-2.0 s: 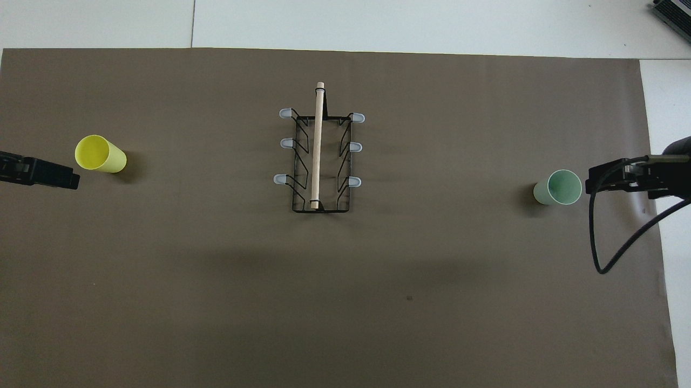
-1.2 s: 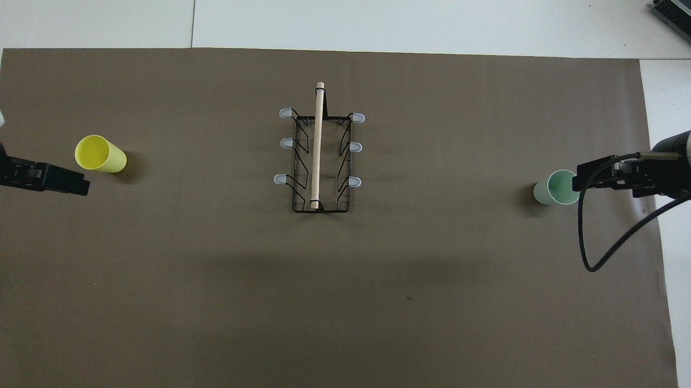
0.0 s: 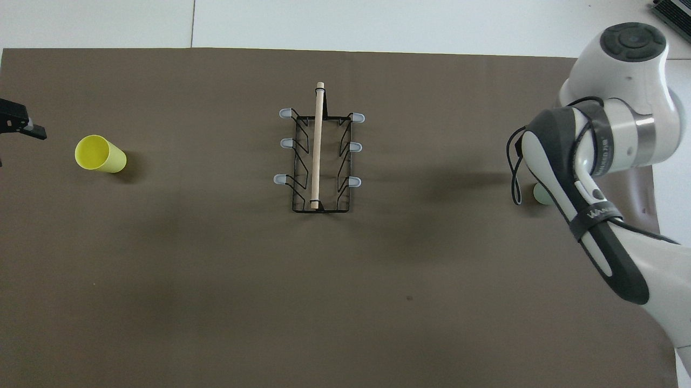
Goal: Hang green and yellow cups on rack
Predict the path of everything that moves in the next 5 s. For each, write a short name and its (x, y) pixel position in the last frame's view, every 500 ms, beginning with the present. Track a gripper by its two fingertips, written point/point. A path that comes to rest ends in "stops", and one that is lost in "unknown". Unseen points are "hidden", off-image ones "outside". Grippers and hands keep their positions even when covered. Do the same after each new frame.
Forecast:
green cup: (558, 188) (558, 188) (558, 188) (558, 188) (558, 188) (559, 188) (560, 188) (560, 188) (560, 187) (550, 180) (536, 169)
robot's left gripper: (39, 134)/outside (36, 124)/(7, 164) (25, 118)/(10, 162) (30, 128)/(38, 170) (42, 150)/(60, 181) (64, 162)/(88, 190) (84, 158)/(112, 181) (86, 152)/(117, 170) (93, 146)/(125, 164) (97, 141)/(129, 163) (106, 136)/(129, 152)
robot's right gripper: (574, 148)/(530, 156) (535, 141)/(505, 170) (541, 151)/(537, 190) (531, 160)/(539, 198) (537, 167)/(545, 205) (545, 168)/(553, 205) (550, 167)/(559, 204) (551, 170)/(560, 206) (556, 171)/(564, 203) (542, 161)/(544, 189) (528, 152)/(522, 182)

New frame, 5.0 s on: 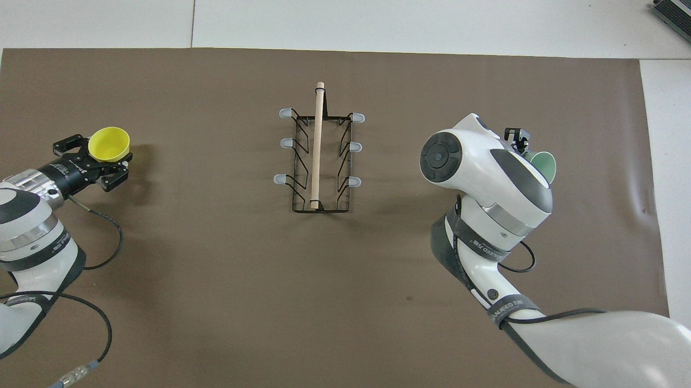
yellow cup: (110, 145) (85, 118) (43, 104) (20, 101) (5, 100) (11, 98) (56, 104) (97, 110) (132, 123) (167, 135) (199, 151)
green cup: (536, 169) hidden (451, 157) (418, 135) (393, 137) (383, 154) (363, 162) (361, 164) (358, 167) (355, 171) (351, 175)
robot's left gripper: (106, 136)/(129, 153) (79, 104)/(105, 126) (30, 87)/(62, 112) (2, 82)/(37, 111) outside/(15, 109) outside/(19, 105) (47, 70)/(60, 111) (94, 77)/(93, 115) (145, 90)/(134, 124) (177, 109)/(158, 139) (211, 138)/(190, 166)
robot's right gripper: (529, 152)/(523, 182) (503, 155)/(489, 185) (462, 144)/(441, 171) (419, 122)/(396, 144) (394, 129)/(371, 150) (383, 144)/(361, 164) (365, 148)/(343, 168) (362, 149)/(341, 170) (362, 151)/(340, 173) (355, 155)/(334, 179) (351, 160)/(331, 184)

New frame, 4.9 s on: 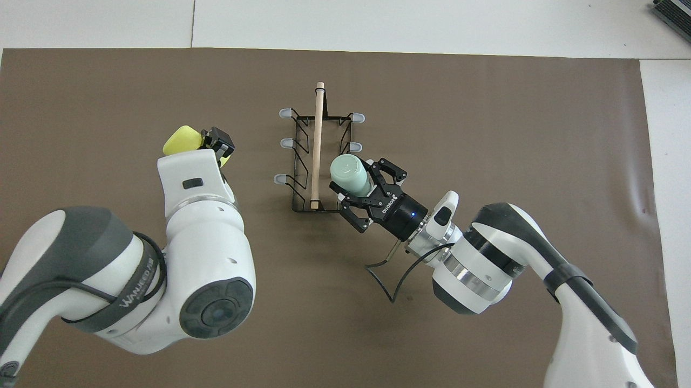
yellow cup: (194, 148) (222, 166) (239, 168) (262, 169) (277, 174) (284, 183) (284, 183) hidden hidden (284, 183) (284, 183)
robot's left gripper: (206, 134)/(185, 163) (236, 149)/(213, 175) (251, 150)/(228, 174) (271, 149)/(249, 172) (286, 155)/(264, 178) (287, 153)/(261, 180) (280, 147)/(245, 178) (248, 148)/(201, 163) (205, 163)/(150, 158) (127, 172)/(69, 165) (81, 167)/(19, 161)
robot's right gripper: (351, 159)/(332, 182) (354, 160)/(333, 186) (363, 155)/(336, 187) (403, 139)/(371, 171) (452, 125)/(423, 161) (485, 111)/(461, 152) (499, 110)/(473, 149) (506, 113)/(484, 154) (530, 121)/(510, 165) (587, 134)/(550, 170) (657, 180)/(599, 192)

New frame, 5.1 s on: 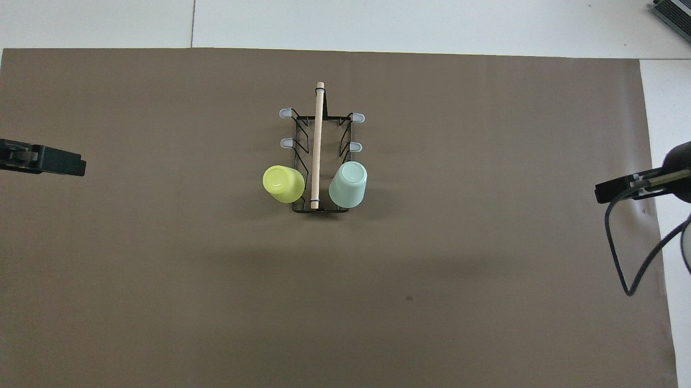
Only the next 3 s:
robot's left gripper: (77, 167)/(15, 161) (53, 173)/outside (65, 182)/(3, 175) stops
robot's right gripper: (662, 186)/(603, 196) (680, 212)/(618, 213) (685, 199)/(622, 200) (683, 198)/(620, 200) (681, 197)/(618, 199) (683, 198)/(621, 199) (676, 202)/(614, 204)

